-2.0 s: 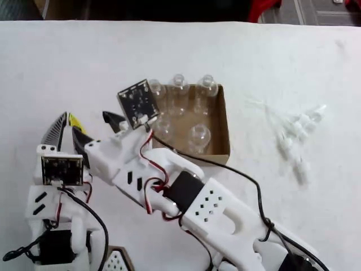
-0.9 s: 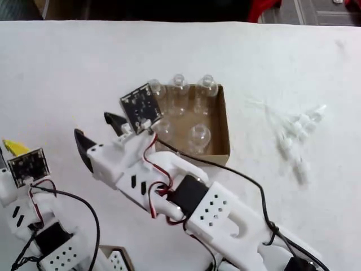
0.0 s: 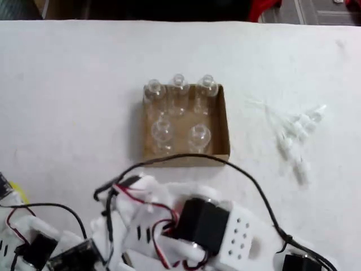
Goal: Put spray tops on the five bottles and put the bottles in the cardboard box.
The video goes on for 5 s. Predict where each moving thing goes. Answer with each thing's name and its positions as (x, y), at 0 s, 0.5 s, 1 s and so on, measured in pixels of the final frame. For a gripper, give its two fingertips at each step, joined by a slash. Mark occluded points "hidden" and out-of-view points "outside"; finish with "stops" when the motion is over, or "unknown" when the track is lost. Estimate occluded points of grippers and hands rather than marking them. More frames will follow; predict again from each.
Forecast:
left gripper: (3, 182)/(11, 182) (23, 178)/(63, 174) (26, 177)/(86, 176) (42, 171)/(103, 180) (58, 165)/(121, 185) (58, 169)/(125, 186) (61, 168)/(127, 185) (76, 160)/(138, 181) (88, 154)/(146, 179) (88, 153)/(147, 178) (84, 151)/(142, 173)
right gripper: (102, 213)/(95, 196) (117, 189)/(112, 171) (121, 174)/(117, 155) (122, 180)/(116, 165) (122, 187)/(114, 174) (134, 181)/(132, 167) (144, 181)/(148, 164) (144, 186)/(153, 163) (143, 192)/(155, 166) (137, 200)/(146, 180) (139, 197)/(146, 181)

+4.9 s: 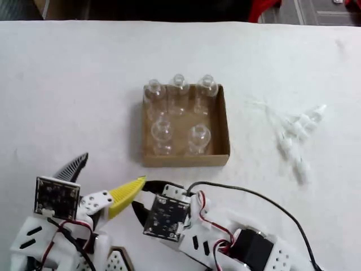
left gripper: (88, 152)/(146, 177) (67, 145)/(129, 156) (59, 140)/(120, 142) (70, 137)/(122, 139) (80, 135)/(124, 135) stops
right gripper: (132, 202)/(138, 186) (169, 177)/(180, 162) (191, 163)/(205, 148) outside outside outside (335, 116)/(355, 119) outside (337, 98)/(354, 106) (323, 101)/(340, 112) (313, 104)/(330, 115)

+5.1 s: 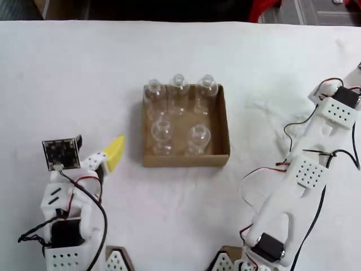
white spray top with tube: hidden hidden hidden hidden (317, 116) (319, 111) (330, 81) (330, 50) (326, 42) (289, 84) (264, 131)
left gripper: (80, 135)/(124, 134) (80, 135)/(124, 134) (80, 135)/(124, 134) (80, 135)/(124, 134) (80, 135)/(124, 134) (80, 135)/(125, 134) (80, 135)/(125, 134) (80, 136)/(125, 135) (80, 138)/(124, 138) (75, 137)/(122, 135) (65, 143)/(115, 138)
right gripper: (312, 104)/(329, 116) (309, 106)/(326, 117) (316, 107)/(326, 116) (317, 107)/(326, 115) (319, 108)/(327, 116) (320, 103)/(329, 110) (334, 68)/(344, 74) (335, 27)/(351, 31) (322, 10)/(346, 14) (278, 54)/(299, 52) (248, 110)/(268, 99)

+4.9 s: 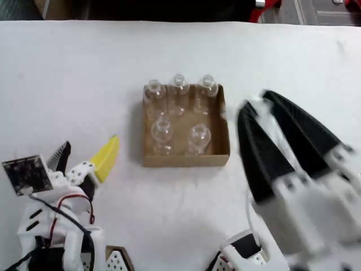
white spray top with tube: (261, 124) (275, 159) (234, 124) (184, 97) (159, 107) (155, 119) (162, 125) (165, 127) (165, 127) (166, 125) (168, 126)
left gripper: (68, 141)/(116, 134) (52, 152)/(111, 152) (73, 162)/(133, 187) (97, 152)/(150, 180) (107, 142)/(159, 172) (108, 137)/(160, 164) (107, 136)/(160, 160) (107, 136)/(161, 160) stops
right gripper: (246, 101)/(265, 91) (259, 145)/(278, 130) (219, 105)/(238, 95) (171, 79)/(186, 72) (144, 94)/(157, 86) (141, 108)/(153, 99) (149, 116)/(162, 106) (152, 119)/(165, 108) (152, 119)/(165, 108) stops

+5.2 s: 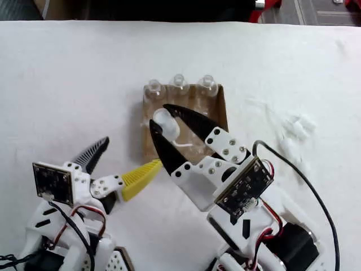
white spray top with tube: (169, 126) (165, 120) (175, 85) (162, 61) (146, 41) (143, 36) (154, 35) (166, 33) (172, 34) (170, 38) (168, 43)
left gripper: (108, 137)/(163, 159) (108, 137)/(164, 159) (112, 137)/(166, 157) (92, 133)/(146, 138) (93, 134)/(147, 138) (80, 125)/(115, 122) (76, 121)/(99, 120) (72, 118)/(83, 117) (70, 115)/(73, 116) stops
right gripper: (151, 120)/(164, 105) (149, 113)/(162, 100) (162, 73)/(178, 62) (149, 54)/(165, 43) (133, 31)/(148, 21) (131, 25)/(148, 20) (143, 22)/(159, 18) (154, 19)/(169, 15) (161, 19)/(175, 16) (160, 23)/(173, 21) (158, 28)/(170, 26)

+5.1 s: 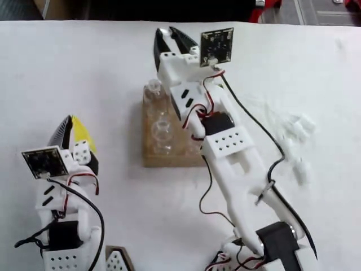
white spray top with tube: (168, 43) (165, 51) (164, 64) (158, 69) (155, 76) (156, 83) stops
left gripper: (70, 115)/(73, 116) (70, 115)/(73, 116) (70, 115)/(73, 116) (70, 115)/(73, 116) (70, 115)/(73, 116) (70, 115)/(73, 116) (70, 115)/(73, 116) (70, 115)/(77, 114) (68, 115)/(82, 112) (66, 116)/(85, 115) (67, 117)/(90, 119)
right gripper: (158, 29)/(170, 27) (156, 38)/(167, 36) (157, 52)/(168, 50) (152, 57)/(162, 55) (147, 65)/(159, 63) (150, 71)/(166, 68) (150, 73)/(170, 68) (149, 66)/(170, 60) (154, 70)/(175, 63) (158, 93)/(180, 83) (156, 104)/(179, 91)

